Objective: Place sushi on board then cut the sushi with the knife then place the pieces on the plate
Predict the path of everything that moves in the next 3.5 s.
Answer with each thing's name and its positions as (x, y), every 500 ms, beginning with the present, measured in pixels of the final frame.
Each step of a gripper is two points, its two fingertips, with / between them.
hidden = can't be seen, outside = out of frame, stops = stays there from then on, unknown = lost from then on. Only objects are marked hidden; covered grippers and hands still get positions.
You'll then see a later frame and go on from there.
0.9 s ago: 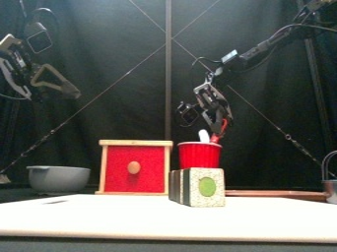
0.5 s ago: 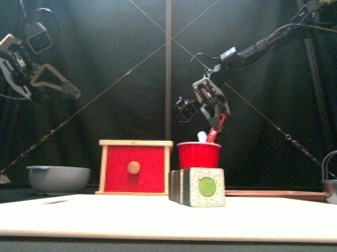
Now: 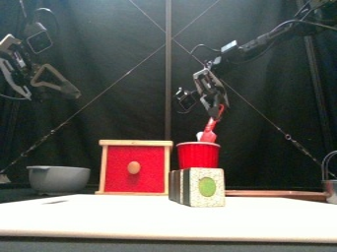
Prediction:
red plastic knife: (209, 134) (212, 115) (216, 96) (210, 83) (201, 73) (196, 80) (192, 91) (188, 102)
left gripper: (79, 94)/(77, 97) (82, 91)/(79, 95) (84, 88)/(81, 92) (85, 72)/(87, 82) (86, 52)/(93, 69) (102, 63)/(109, 82) (122, 82)/(127, 101) (142, 101)/(145, 120)
right gripper: (214, 117)/(219, 119) (224, 97)/(229, 98) (234, 76)/(239, 77) (237, 69)/(241, 71) (237, 65)/(240, 69) (235, 72)/(238, 76) (233, 82)/(236, 86) (231, 92)/(234, 95)

